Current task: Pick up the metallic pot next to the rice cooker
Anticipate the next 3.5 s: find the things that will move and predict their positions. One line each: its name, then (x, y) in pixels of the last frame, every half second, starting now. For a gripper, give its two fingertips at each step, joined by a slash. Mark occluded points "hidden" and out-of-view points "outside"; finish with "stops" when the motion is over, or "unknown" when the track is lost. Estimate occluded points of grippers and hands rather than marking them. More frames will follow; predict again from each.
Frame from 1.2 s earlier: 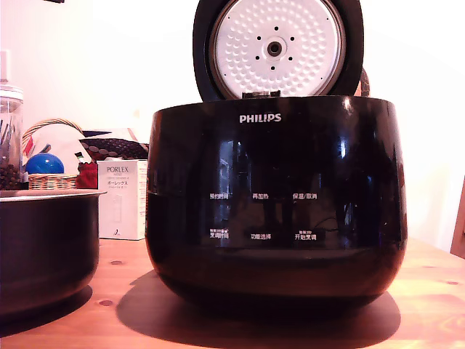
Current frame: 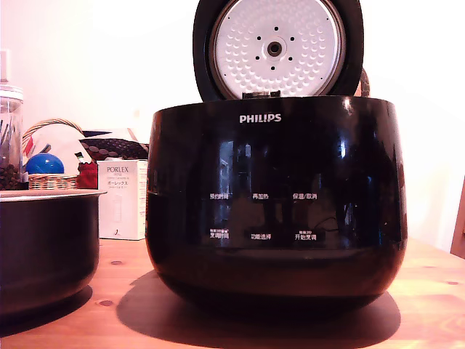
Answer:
dark metal pot: (29, 251) (29, 251) (29, 251) (29, 251) (28, 250) (28, 233) (34, 173) (47, 100)
black robot gripper: outside outside outside (0, 222)/(12, 214) (0, 242)/(12, 234) (0, 220)/(4, 217) (13, 155)/(15, 153) (38, 81)/(44, 80)

